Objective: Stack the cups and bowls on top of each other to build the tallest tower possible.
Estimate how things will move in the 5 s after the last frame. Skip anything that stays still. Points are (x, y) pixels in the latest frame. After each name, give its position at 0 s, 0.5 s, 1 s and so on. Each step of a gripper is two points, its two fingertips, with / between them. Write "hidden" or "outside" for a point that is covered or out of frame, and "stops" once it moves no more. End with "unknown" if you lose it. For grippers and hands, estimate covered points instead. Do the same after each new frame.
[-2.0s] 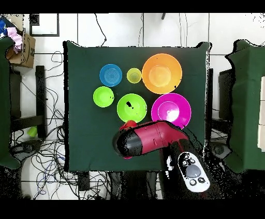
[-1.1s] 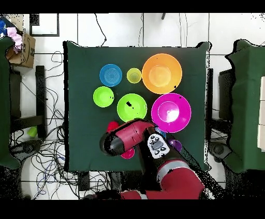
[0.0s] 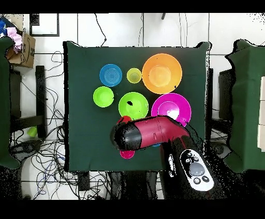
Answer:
red cup: (125, 124) (121, 120) (118, 119) (118, 119) (119, 117) (123, 110) (122, 110) (119, 114) (125, 115) (131, 114) (137, 113)
gripper: (131, 129)/(131, 129) (128, 125)/(128, 125) (126, 122)/(126, 122) (125, 122)/(125, 122) (125, 122)/(125, 122) (130, 114)/(130, 114) (132, 112)/(132, 112) (126, 118)/(126, 118) (131, 118)/(131, 118) (138, 119)/(138, 119) (144, 116)/(144, 116)

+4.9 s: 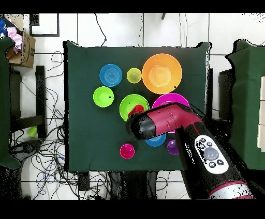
red cup: (136, 113) (138, 112) (132, 114) (130, 114) (130, 114) (131, 114) (132, 114) (133, 114) stops
gripper: (144, 116)/(144, 116) (145, 115)/(145, 115) (137, 116)/(137, 116) (136, 116)/(136, 116) (137, 116)/(137, 116) (137, 116)/(137, 116) (139, 115)/(139, 115) (140, 116)/(140, 116) (141, 115)/(141, 115) (141, 114)/(141, 114) (140, 114)/(143, 114)

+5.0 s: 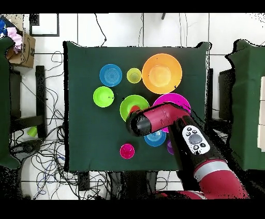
gripper: (139, 114)/(144, 114) (137, 115)/(145, 115) (139, 112)/(147, 112) (143, 107)/(152, 109) (143, 106)/(152, 107) (144, 108)/(152, 109) (145, 105)/(153, 106) (148, 99)/(156, 99) (147, 99)/(155, 99) (147, 100)/(156, 100) (152, 103)/(160, 102)

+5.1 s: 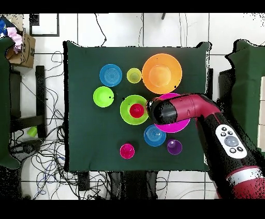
large magenta bowl: (171, 113) (171, 113) (171, 113) (173, 113) (176, 114) stops
gripper: (153, 103)/(161, 102) (151, 103)/(159, 102) (146, 103)/(154, 101) (145, 104)/(153, 104) (150, 105)/(158, 105) (152, 109)/(160, 109) (154, 117)/(163, 118) (154, 116)/(162, 116) (158, 120)/(166, 119) (159, 120)/(167, 119) (163, 115)/(170, 113)

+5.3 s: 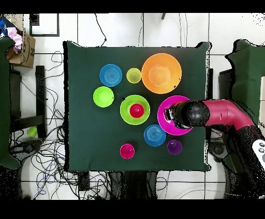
large magenta bowl: (177, 115) (177, 115) (177, 115) (177, 115) (177, 115) (177, 115) (177, 115) (178, 115) (182, 117) (186, 122) (186, 122)
gripper: (170, 111)/(178, 109) (176, 102)/(184, 100) (181, 98)/(189, 96) (181, 101)/(188, 98) (179, 100)/(187, 97) (180, 100)/(188, 97) (185, 104)/(192, 100) (191, 109)/(198, 105) (193, 115)/(200, 112) stops

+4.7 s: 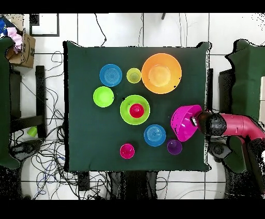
large magenta bowl: (187, 122) (185, 122) (185, 122) (184, 121) (182, 120) (178, 116) (175, 119) (174, 124) (173, 126) (172, 126) (170, 128)
small blue bowl: (155, 136) (155, 136) (155, 136) (155, 136) (155, 136) (155, 136) (153, 137) (151, 140) (149, 141) (149, 141) (147, 142)
purple cup: (174, 147) (174, 147) (174, 147) (174, 147) (174, 147) (174, 147) (174, 148) (174, 151) (174, 152) (174, 152) (174, 159)
gripper: (193, 116)/(199, 113) (193, 117)/(199, 113) (193, 117)/(200, 114) (193, 118)/(200, 114) (193, 118)/(199, 115) (192, 117)/(196, 115) (190, 120)/(193, 118) (188, 123)/(191, 122) (185, 129)/(191, 125) (183, 129)/(190, 126) (185, 126)/(187, 125)

